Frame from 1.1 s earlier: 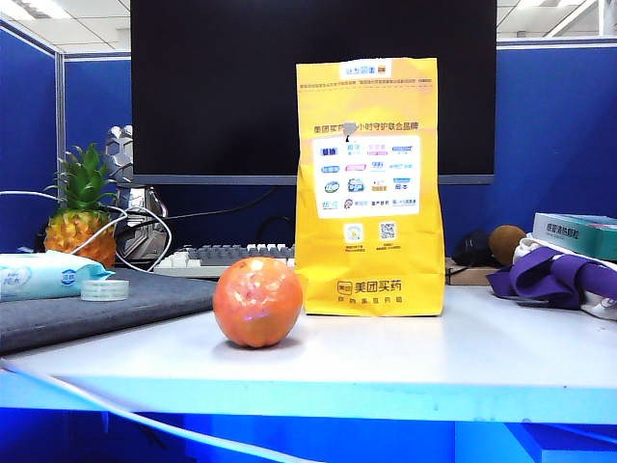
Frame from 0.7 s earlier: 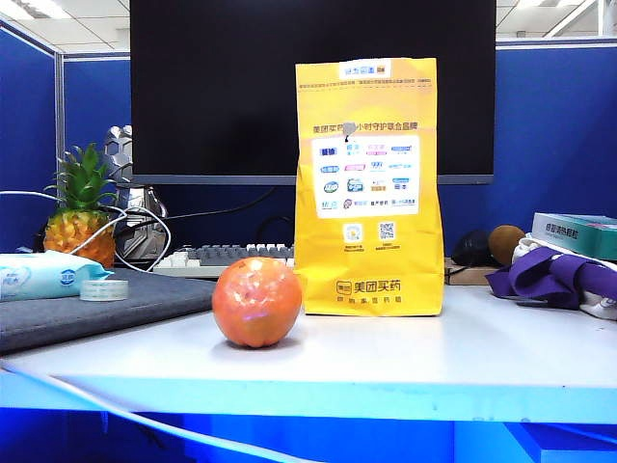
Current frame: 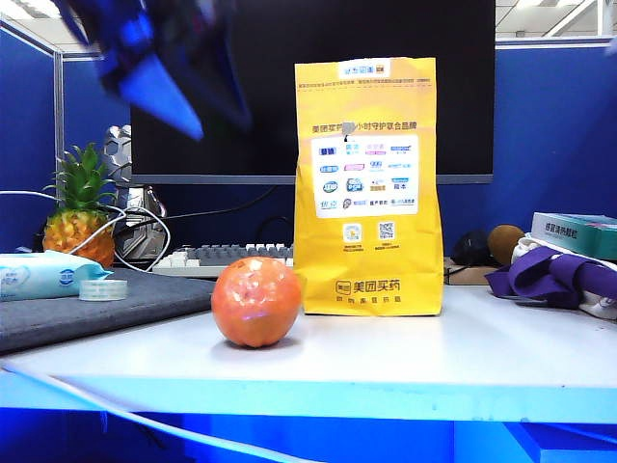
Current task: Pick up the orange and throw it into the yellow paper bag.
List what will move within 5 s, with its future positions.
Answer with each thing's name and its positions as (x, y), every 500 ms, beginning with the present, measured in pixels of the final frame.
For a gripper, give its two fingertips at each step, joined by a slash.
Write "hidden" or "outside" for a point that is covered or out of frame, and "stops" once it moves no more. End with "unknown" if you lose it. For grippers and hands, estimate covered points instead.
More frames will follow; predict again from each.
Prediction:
orange: (257, 302) (257, 302) (257, 302) (256, 302) (252, 271) (260, 55) hidden (363, 19) hidden hidden hidden
robot's left gripper: (202, 130)/(247, 121) (223, 219)/(264, 209) (249, 237)/(293, 231) (245, 287)/(290, 308) (247, 293)/(280, 312) (261, 23)/(298, 16) outside (349, 10)/outside outside outside outside
robot's right gripper: outside/(613, 44) (487, 101)/(541, 187) (425, 88)/(468, 186) (421, 84)/(463, 182) (416, 75)/(456, 171) outside/(446, 43) outside outside outside outside outside

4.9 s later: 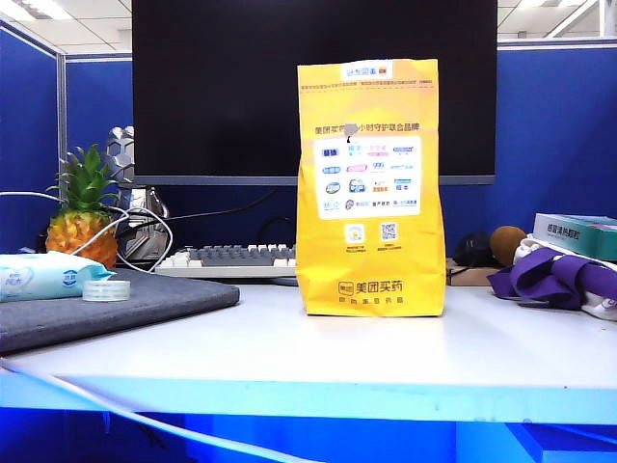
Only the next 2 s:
robot's right gripper: outside outside (570, 28)/outside (567, 49)/outside (589, 65)/outside

